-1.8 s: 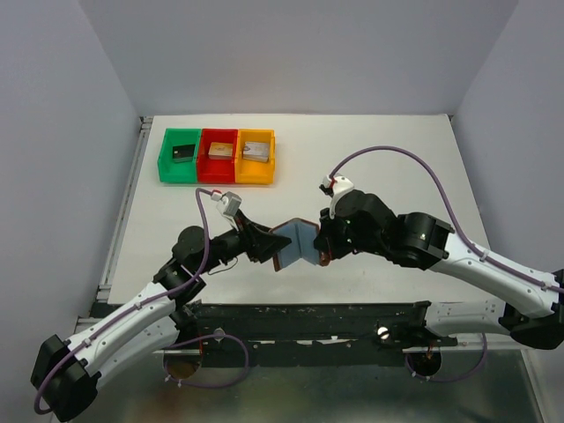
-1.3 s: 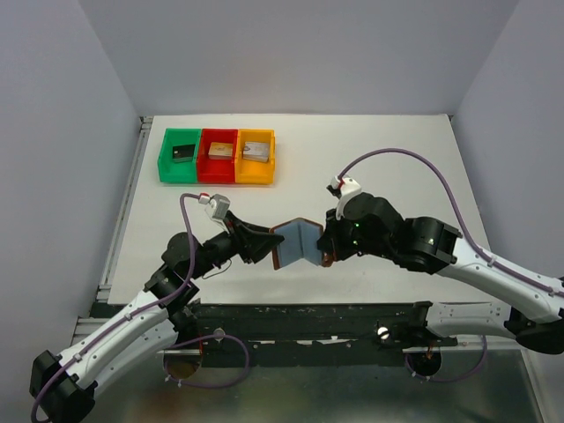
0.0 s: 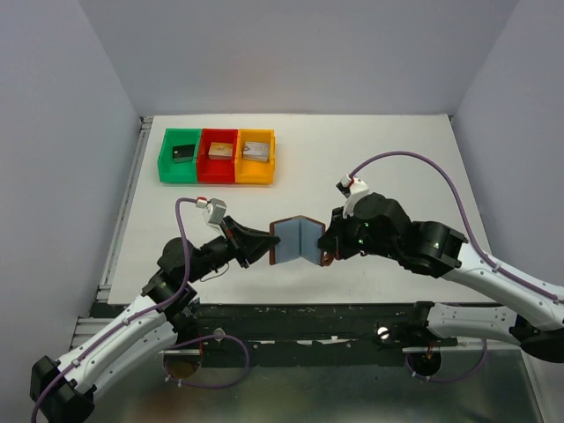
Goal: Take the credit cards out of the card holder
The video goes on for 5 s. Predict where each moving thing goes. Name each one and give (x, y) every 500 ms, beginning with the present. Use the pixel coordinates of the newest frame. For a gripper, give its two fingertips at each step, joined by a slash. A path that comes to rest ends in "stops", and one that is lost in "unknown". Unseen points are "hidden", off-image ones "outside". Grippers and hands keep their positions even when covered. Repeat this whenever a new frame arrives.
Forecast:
robot's right gripper: (318, 241)/(318, 241) (319, 242)/(319, 242) (317, 242)/(317, 242) (319, 243)/(319, 243) (319, 243)/(319, 243) (319, 244)/(319, 244) (309, 244)/(320, 241) (309, 240)/(324, 238) (307, 241)/(309, 241) stops

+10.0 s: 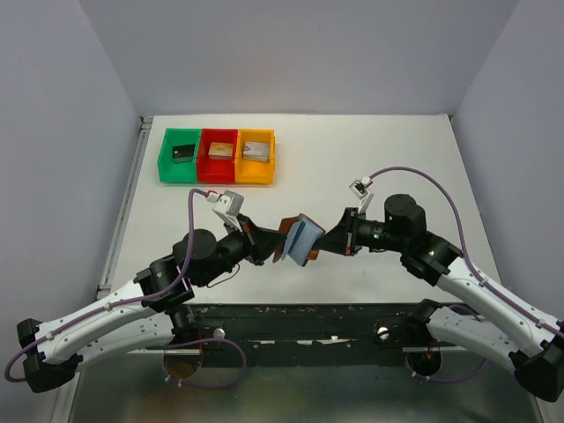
brown card holder with blue sleeves: (300, 239) (297, 252) (300, 256) (303, 256) stops
robot's left gripper: (286, 236)/(286, 236) (280, 247)/(281, 247) (260, 252)/(279, 252) (275, 243)/(295, 245) (307, 244)/(325, 249) (306, 249)/(324, 254) (308, 250)/(316, 253) (298, 252)/(302, 253) (285, 254)/(296, 256) (277, 241)/(299, 244) (301, 245)/(320, 251)
robot's right gripper: (314, 243)/(314, 243) (314, 255)/(314, 255) (317, 258)/(317, 258) (323, 259)/(323, 259) stops

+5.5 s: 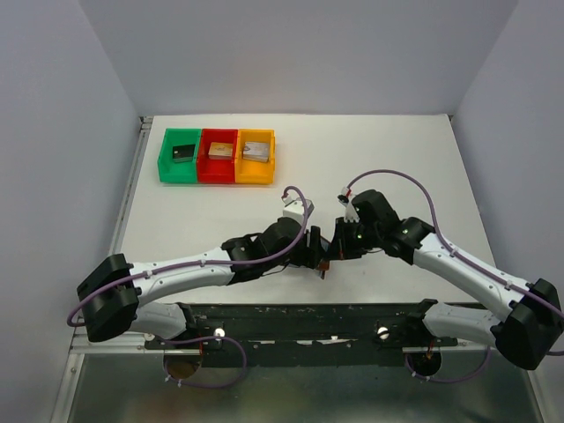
brown card holder with blue sleeves: (308, 253) (306, 254) (305, 254) (305, 260) (311, 262) stops
robot's left gripper: (305, 246)/(323, 252) (305, 249)/(318, 253) (298, 258)/(309, 262) (298, 264)/(304, 265) (298, 265)/(304, 267) (316, 255)/(324, 258) (319, 253)/(328, 257) (310, 255)/(318, 258) (306, 256)/(311, 258) stops
robot's right gripper: (325, 257)/(325, 257) (325, 257)/(325, 257) (324, 258)/(324, 258) (321, 261)/(328, 261) (323, 261)/(339, 259) (323, 262)/(341, 261) (332, 266)/(338, 266) (336, 269)/(336, 269) (335, 269)/(343, 270) (336, 255)/(336, 255) (320, 269)/(320, 269)

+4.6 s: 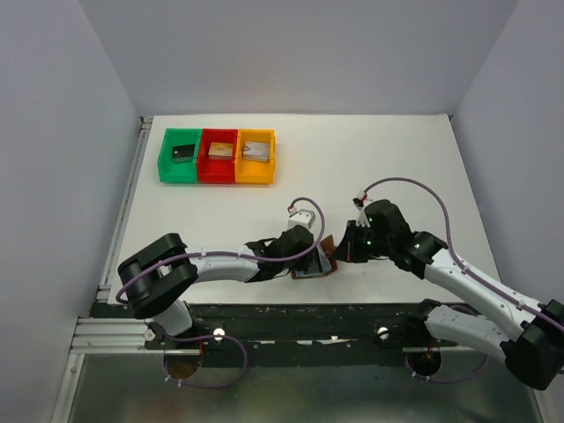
robot's left gripper: (306, 256)/(311, 257) (306, 256)/(311, 258) (305, 257)/(310, 258) (304, 257)/(308, 259) (296, 253)/(305, 256) (295, 252)/(304, 255) (295, 254)/(303, 255) (295, 257)/(300, 259) stops
robot's right gripper: (332, 256)/(332, 256) (320, 267)/(320, 267) (328, 257)/(328, 257) (329, 259)/(329, 259) (332, 262)/(332, 262) (332, 258)/(333, 258) (322, 247)/(326, 248) (313, 261)/(316, 261) (316, 264)/(321, 264) stops

